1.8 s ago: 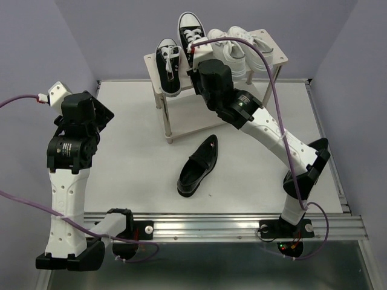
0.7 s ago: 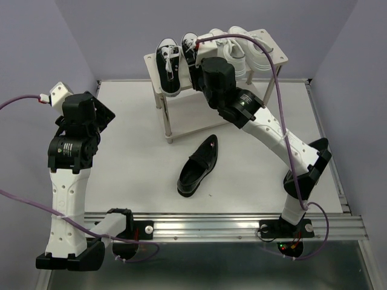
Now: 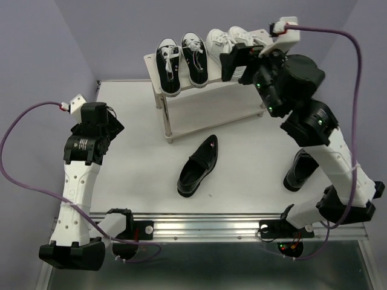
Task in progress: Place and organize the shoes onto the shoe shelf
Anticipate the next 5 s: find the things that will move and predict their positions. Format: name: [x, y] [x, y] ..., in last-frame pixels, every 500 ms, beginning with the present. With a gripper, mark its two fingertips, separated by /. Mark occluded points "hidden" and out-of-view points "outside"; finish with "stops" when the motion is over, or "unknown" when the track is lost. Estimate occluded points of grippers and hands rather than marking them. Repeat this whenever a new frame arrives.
black leather loafer: [198, 166] [198, 166] [198, 166] [198, 166] [202, 170] [216, 175] [216, 176] [220, 176] [232, 147] [241, 121] [231, 112]
robot's left gripper: [99, 138]/[115, 125] [112, 153]/[127, 142] [121, 161]/[134, 151] [122, 160]/[135, 150] [122, 160]/[136, 150] [123, 158]/[137, 148] [123, 158]/[137, 148] [123, 157]/[137, 148] [124, 157]/[138, 147] [122, 154]/[135, 144] [121, 155]/[135, 145]
robot's right gripper: [222, 52]/[252, 49] [227, 130]/[251, 130] [210, 165]/[229, 168] [195, 175]/[212, 178] [208, 179]/[208, 179] [225, 183]/[233, 181] [222, 183]/[234, 182] [236, 184]/[236, 184] [252, 161]/[252, 161] [257, 132]/[257, 132] [245, 120]/[245, 120]

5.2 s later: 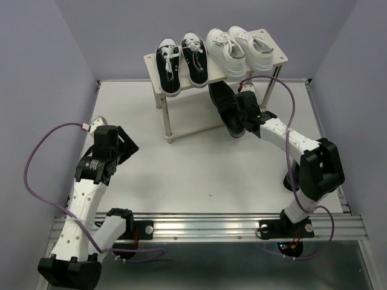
black leather loafer: [227, 108] [226, 108] [226, 109] [226, 109] [225, 109] [225, 110] [226, 109] [226, 107] [226, 101] stops
robot's right gripper: [243, 117]/[243, 117] [242, 117]/[242, 117] [236, 107]/[247, 107] [239, 112]/[252, 113] [239, 121]/[249, 123] [244, 123]/[244, 123] [246, 114]/[246, 114] [249, 110]/[249, 110] [245, 106]/[245, 106] stops

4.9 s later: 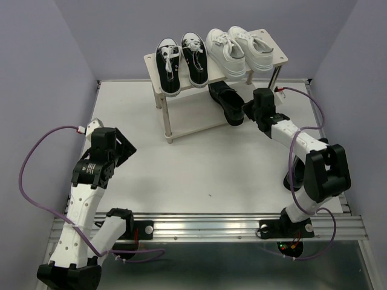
black leather loafer: [305, 164] [305, 164] [305, 164] [305, 164] [295, 164] [263, 163] [224, 178] [218, 174] [218, 172] [217, 166] [216, 158]
robot's left gripper: [118, 157]/[132, 147] [118, 157]/[132, 146] [118, 155]/[131, 144] [116, 154]/[130, 144] [116, 154]/[130, 144] [113, 150]/[128, 140] [111, 148]/[126, 138] stops
robot's right gripper: [245, 105]/[245, 105] [245, 95]/[255, 107] [278, 130]/[294, 145] [288, 154]/[302, 170] [285, 162]/[285, 162] [254, 165]/[254, 165] [218, 192]/[218, 192] [210, 189]/[216, 184] [212, 177]/[225, 172] [227, 185]/[237, 186] [233, 179]/[233, 179]

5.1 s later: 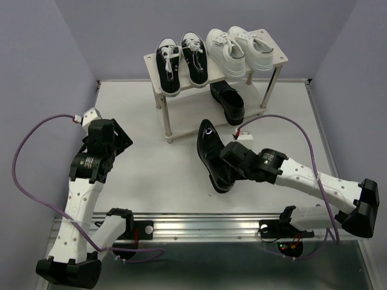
black leather loafer: [215, 156] [218, 135] [212, 117] [207, 105] [206, 102] [209, 106] [210, 106] [210, 103] stops
robot's right gripper: [232, 172]/[232, 172] [234, 148]/[234, 148] [229, 129]/[229, 129] [223, 117]/[224, 117] [222, 113]/[222, 113] [224, 121]/[224, 121] [224, 119]/[224, 119] [224, 115]/[224, 115] [219, 113]/[226, 114] [216, 109]/[226, 111] [218, 111]/[228, 113]

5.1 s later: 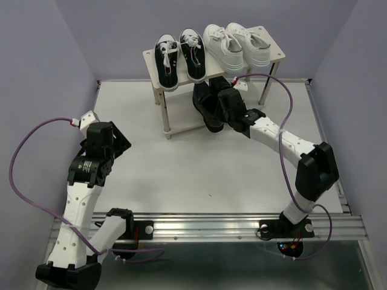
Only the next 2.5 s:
robot's right gripper: [218, 111]/[227, 113] [223, 111]/[223, 111] [224, 107]/[224, 107] [221, 105]/[227, 107] [224, 108]/[242, 114] [256, 134]/[277, 143]

